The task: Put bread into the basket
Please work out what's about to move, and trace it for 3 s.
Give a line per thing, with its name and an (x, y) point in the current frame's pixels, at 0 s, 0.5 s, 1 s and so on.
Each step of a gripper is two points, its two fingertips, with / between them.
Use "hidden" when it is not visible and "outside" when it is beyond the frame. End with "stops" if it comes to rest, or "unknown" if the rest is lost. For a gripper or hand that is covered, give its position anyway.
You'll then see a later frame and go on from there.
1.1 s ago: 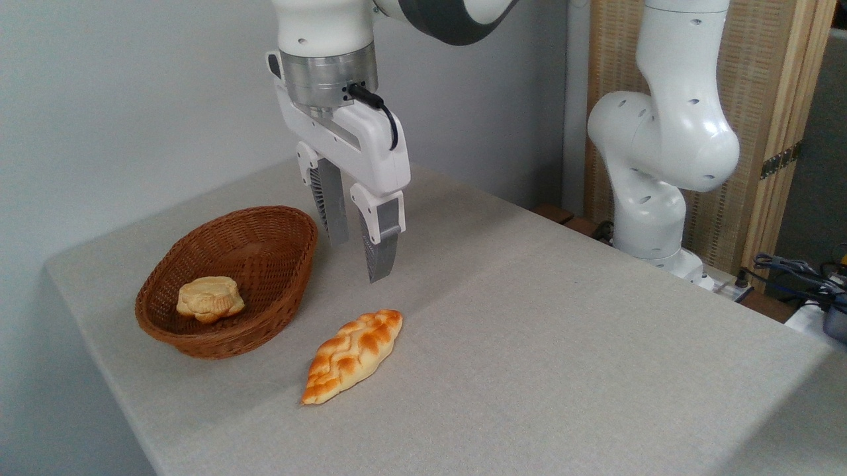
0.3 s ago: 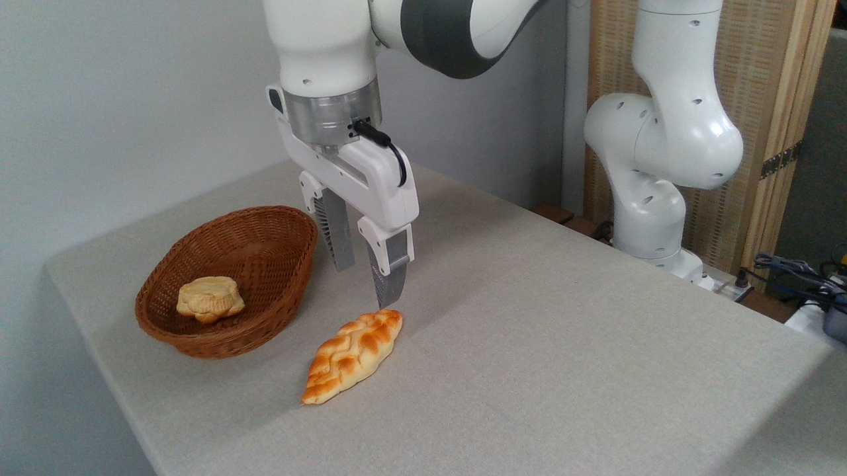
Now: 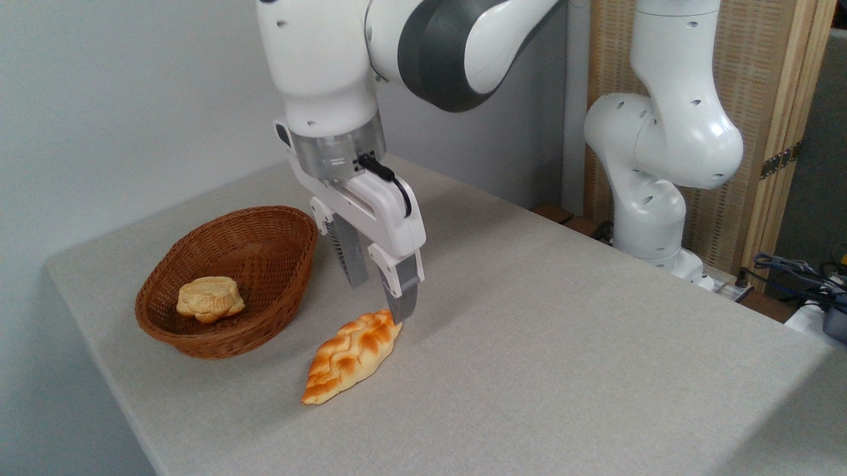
braided bread loaf: (352, 356) (352, 356) (348, 352) (317, 320) (257, 245) (247, 262) (241, 272)
robot gripper: (359, 283)/(404, 320) (332, 322)/(377, 354) (327, 330)/(368, 361) (305, 299)/(333, 322) (245, 224)/(274, 247) (220, 231)/(258, 257) (205, 235)/(249, 263)

